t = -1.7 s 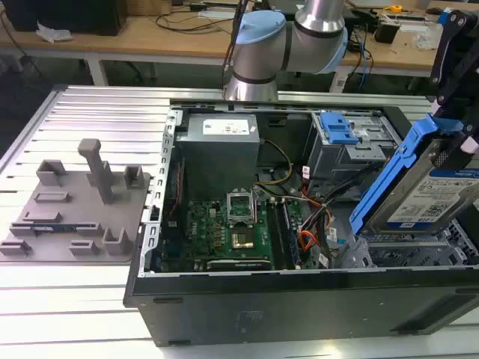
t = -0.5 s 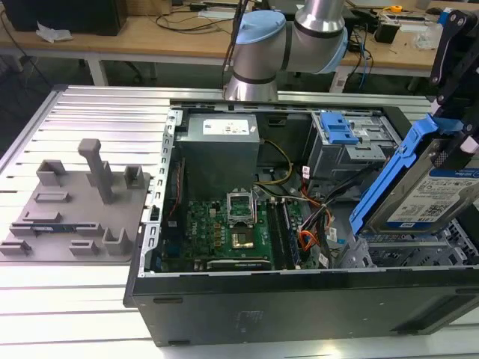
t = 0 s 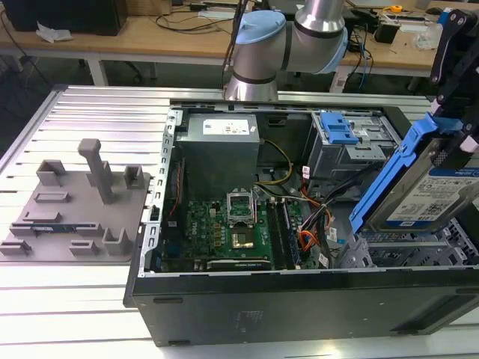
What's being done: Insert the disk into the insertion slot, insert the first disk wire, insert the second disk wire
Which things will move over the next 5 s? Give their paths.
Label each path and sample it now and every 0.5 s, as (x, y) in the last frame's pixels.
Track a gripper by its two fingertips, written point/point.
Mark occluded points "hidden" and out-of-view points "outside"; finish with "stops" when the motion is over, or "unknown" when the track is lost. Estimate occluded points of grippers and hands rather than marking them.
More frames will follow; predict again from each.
hard disk in blue caddy: (432, 179) (435, 176) (437, 176) (440, 177) (447, 177) (451, 177) (451, 177) (451, 178) (450, 179) (448, 181) (447, 182)
gripper: (430, 144)/(446, 165) (433, 141)/(448, 162) (434, 142)/(449, 163) (437, 143)/(452, 163) (445, 143)/(461, 164) (448, 144)/(464, 165) (448, 144)/(464, 165) (448, 144)/(464, 165) (446, 146)/(461, 166) (444, 148)/(459, 168) (443, 150)/(458, 170)

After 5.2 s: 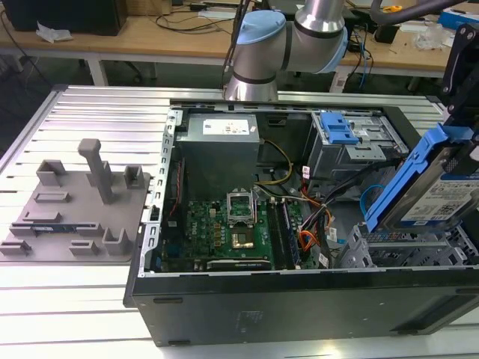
hard disk in blue caddy: (447, 182) (446, 184) (444, 186) (443, 188) (442, 189) (440, 190) (436, 195) (431, 200) (426, 204) (411, 223) (389, 250)
gripper: (442, 150)/(457, 171) (441, 152)/(456, 173) (440, 155)/(454, 175) (438, 155)/(453, 176) (437, 157)/(451, 177) (436, 159)/(450, 180) (433, 163)/(446, 184) (428, 170)/(441, 190) (423, 177)/(435, 197) (416, 185)/(428, 205) (411, 180)/(431, 214)

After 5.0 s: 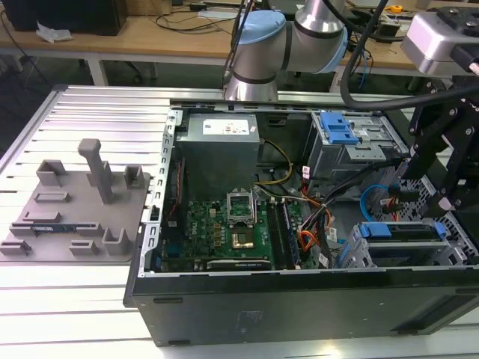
gripper: (411, 180)/(431, 214) (411, 180)/(431, 214) (411, 180)/(430, 215) (411, 180)/(430, 215) (410, 179)/(430, 213) (410, 181)/(432, 211) (408, 177)/(433, 203) (402, 165)/(425, 186) (398, 154)/(420, 172) (412, 155)/(437, 172) (423, 157)/(449, 174)

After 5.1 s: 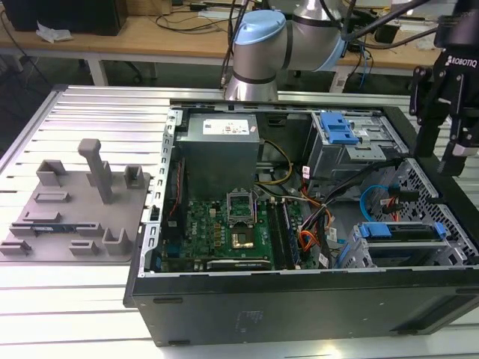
gripper: (423, 157)/(448, 174) (419, 160)/(441, 177) (420, 162)/(442, 177) (419, 166)/(441, 182) (422, 169)/(444, 185) (426, 170)/(447, 185) (411, 167)/(430, 182) (407, 170)/(425, 184) (405, 174)/(424, 189) (404, 178)/(422, 193) (405, 184)/(418, 194)

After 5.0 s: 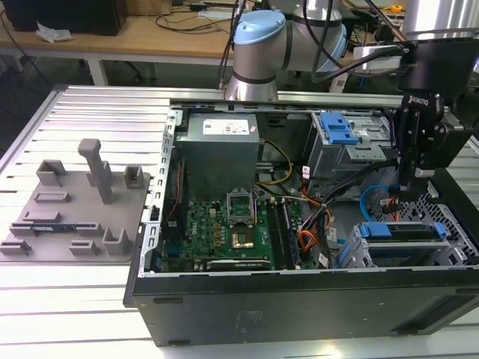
gripper: (405, 184)/(418, 194) (406, 186)/(416, 194) (406, 188)/(416, 196) (405, 190)/(415, 198) (405, 191)/(415, 199) (407, 194)/(411, 197) (410, 194)/(413, 196) (410, 193)/(413, 195) (403, 192)/(406, 194) stops

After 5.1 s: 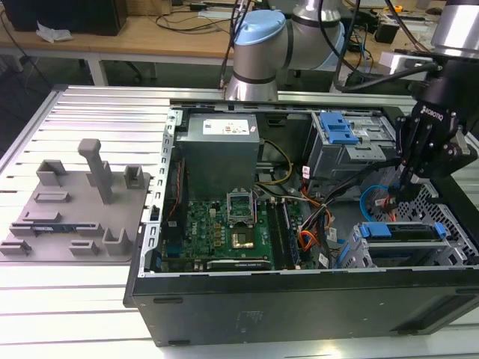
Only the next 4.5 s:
red and orange disk wire with black connector: (394, 200) (396, 202) (399, 203) (401, 205) (404, 206) (405, 207) (406, 208) stops
gripper: (405, 193)/(407, 196) (406, 192)/(408, 195) (410, 193)/(413, 196) (416, 199)/(419, 202) (420, 203)/(422, 206) (422, 207)/(425, 211) (422, 207)/(425, 211) (421, 210)/(424, 213) (425, 213)/(428, 217) (428, 213)/(431, 217)

